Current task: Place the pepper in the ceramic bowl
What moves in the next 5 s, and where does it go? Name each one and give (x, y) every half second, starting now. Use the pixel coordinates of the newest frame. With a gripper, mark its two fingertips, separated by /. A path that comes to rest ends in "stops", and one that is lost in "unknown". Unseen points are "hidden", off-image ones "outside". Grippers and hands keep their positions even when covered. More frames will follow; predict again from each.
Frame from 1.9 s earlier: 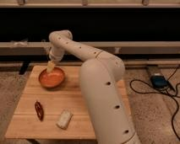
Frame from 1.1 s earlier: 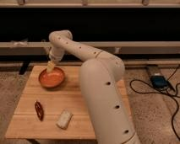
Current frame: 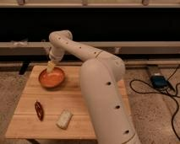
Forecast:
robot's right gripper: (49, 73)/(57, 62) (36, 73)/(48, 61) (12, 73)/(28, 60) (5, 80)/(22, 69) (4, 83)/(21, 72) (0, 88)/(17, 76) outside/(17, 92) (13, 112)/(30, 100) (20, 111)/(38, 98) (24, 110)/(43, 97) (23, 115)/(41, 102)

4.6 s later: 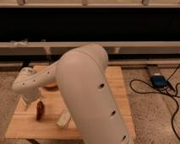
dark red pepper: (40, 111) (40, 111) (39, 112) (39, 113) (43, 108) (47, 103) (53, 95) (61, 83) (63, 76) (59, 71) (54, 69)
robot's right gripper: (25, 111)/(43, 98) (24, 116)/(41, 102) (25, 119)/(43, 105) (28, 121)/(43, 109) (36, 117)/(41, 113) (43, 107)/(44, 107) (52, 95)/(53, 94) (60, 83)/(61, 83) (62, 75)/(63, 75) (58, 71)/(60, 70) (48, 71)/(59, 65)

